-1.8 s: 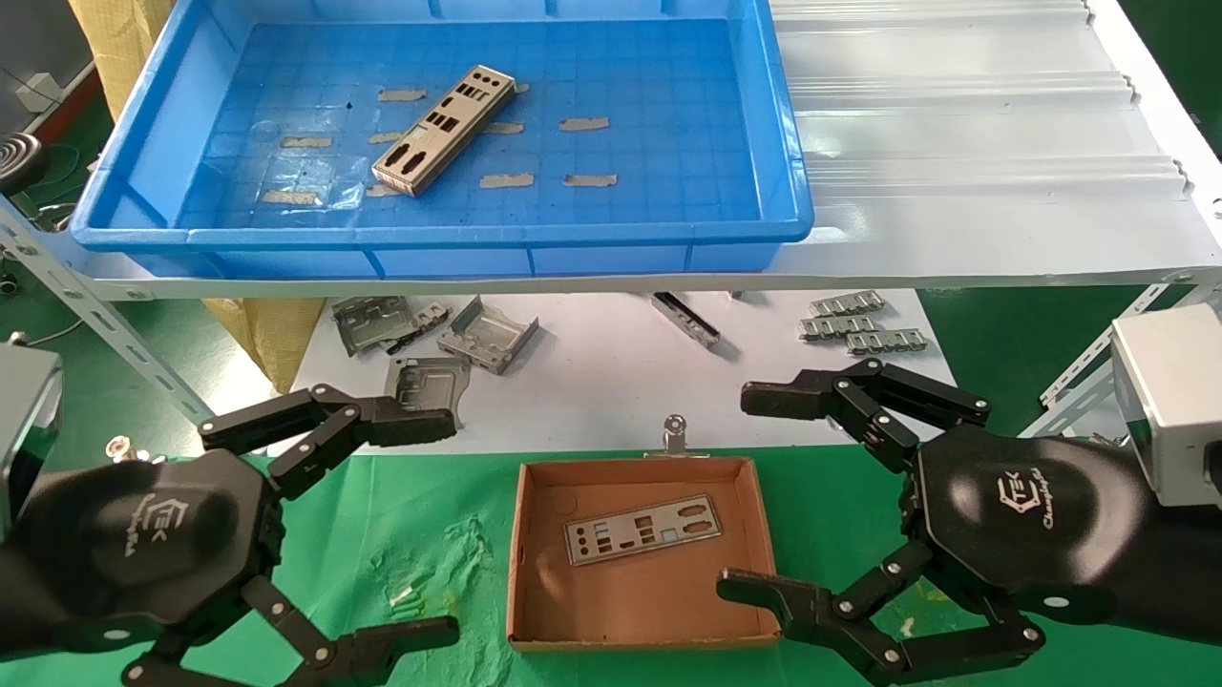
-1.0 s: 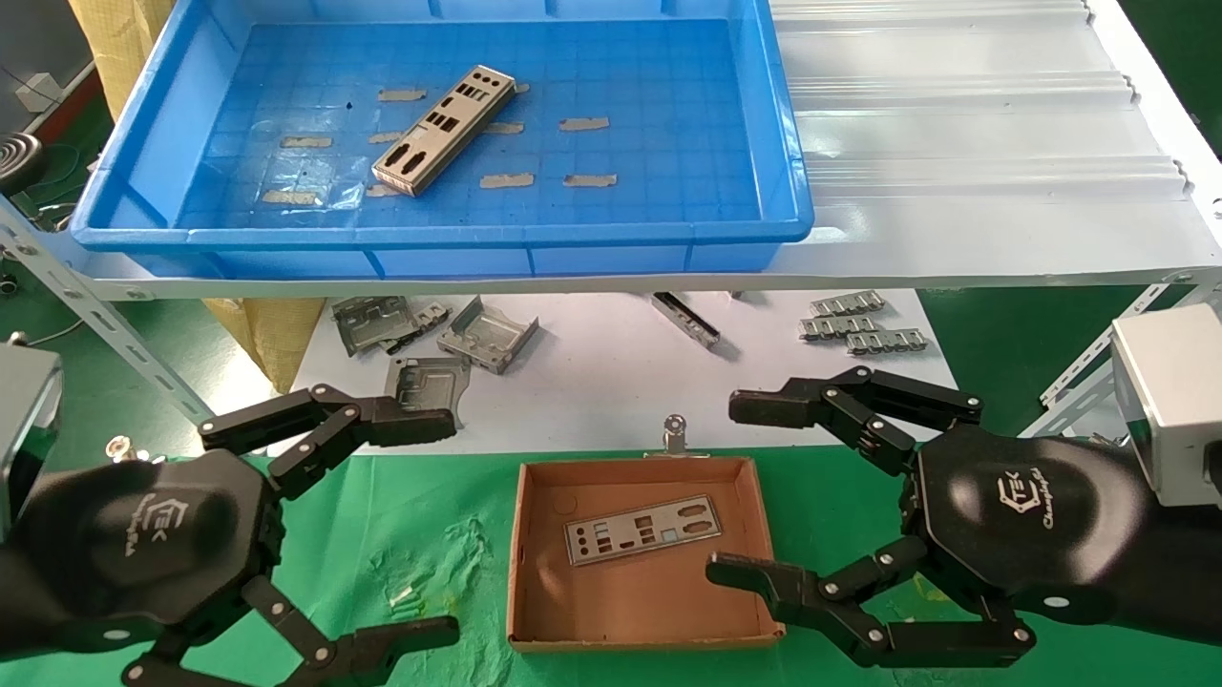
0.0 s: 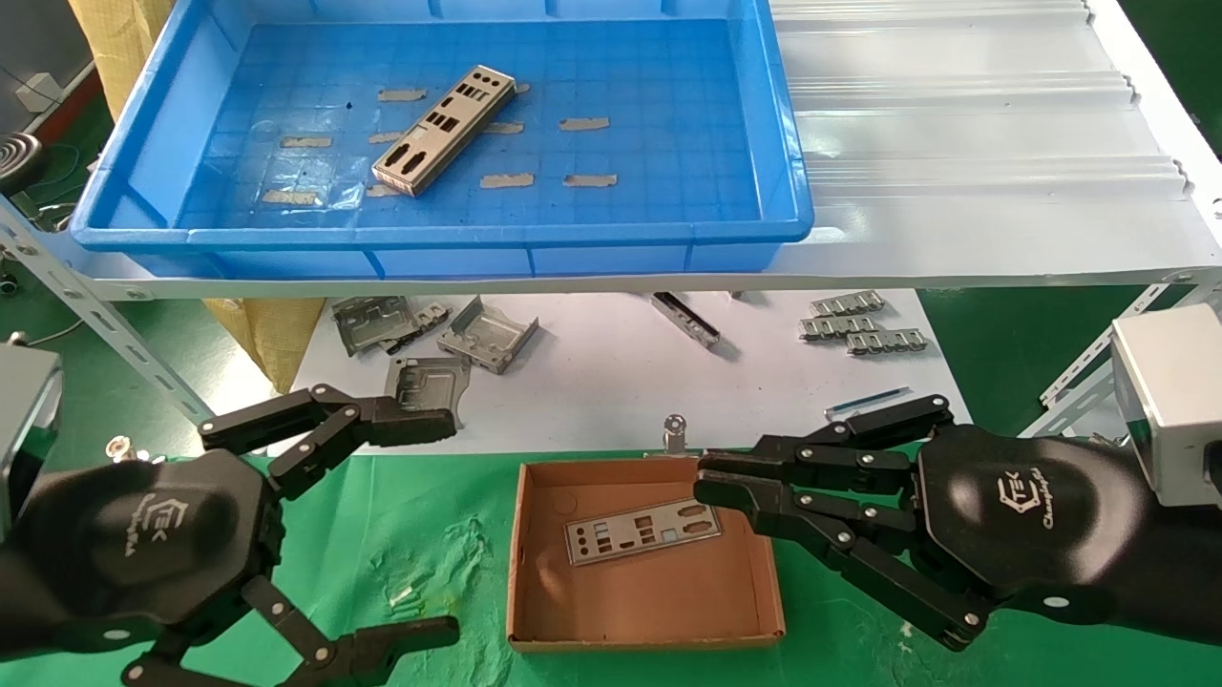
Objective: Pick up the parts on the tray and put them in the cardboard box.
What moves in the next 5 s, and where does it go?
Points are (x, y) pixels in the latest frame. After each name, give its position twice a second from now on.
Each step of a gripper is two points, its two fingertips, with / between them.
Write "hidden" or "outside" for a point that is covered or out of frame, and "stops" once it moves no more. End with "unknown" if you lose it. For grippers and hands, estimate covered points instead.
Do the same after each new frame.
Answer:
metal I/O shield plate: (443, 126) (443, 126) (443, 126) (443, 126) (443, 126) (444, 126) (447, 104) (457, 84) (499, 163) (602, 453) (637, 519)
robot's left gripper: (430, 602)/(428, 439) (453, 310)/(418, 208) (483, 111)/(428, 59) (485, 111)/(425, 69) (487, 118)/(430, 79) (487, 125)/(445, 93) (482, 98)/(459, 79) (482, 52)/(459, 32) (533, 149)/(520, 118) (598, 424)/(596, 384) (657, 523)/(655, 489)
robot's right gripper: (765, 500)/(768, 470) (765, 488)/(766, 481) (765, 488)/(766, 481) (765, 489)/(766, 480) (766, 504)/(769, 467) (775, 538)/(782, 441) (790, 564)/(797, 425) stops

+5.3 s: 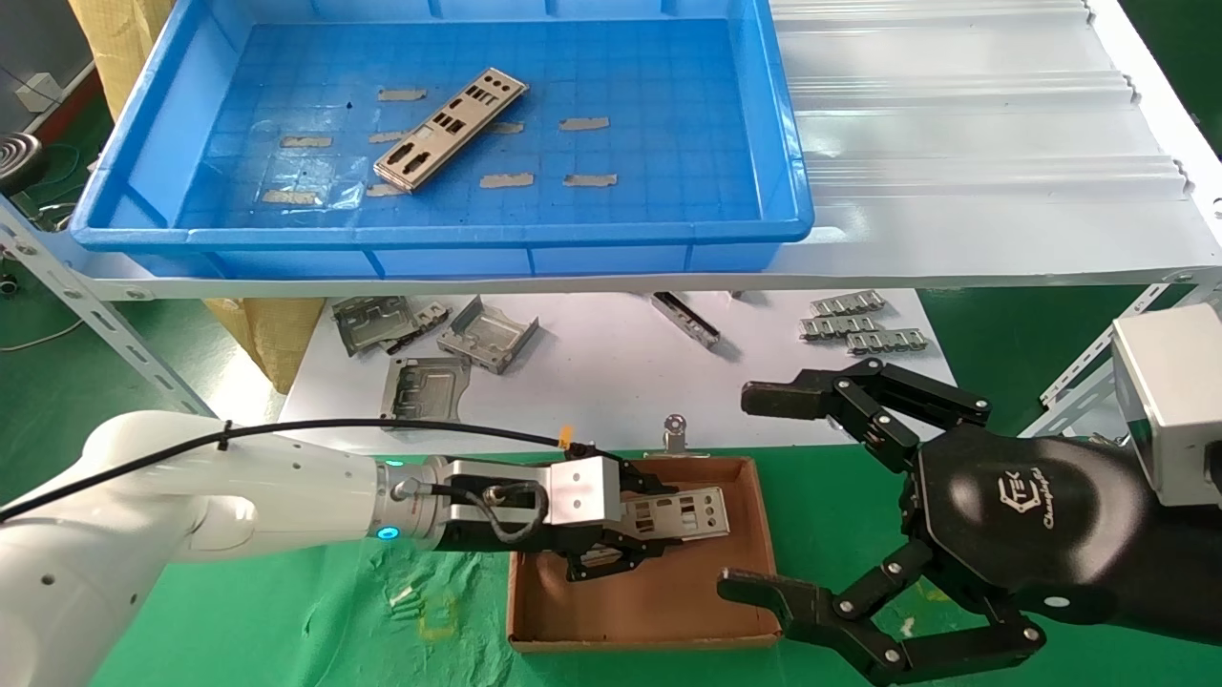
robot's left gripper: (665, 531)/(664, 499) (668, 539)/(667, 499) (672, 532)/(659, 463) (658, 531)/(639, 442) (611, 498)/(588, 405) (549, 484)/(526, 382) (483, 516)/(467, 392) (430, 612)/(429, 446) (424, 626)/(426, 455) (428, 617)/(428, 449) (429, 614)/(428, 448)

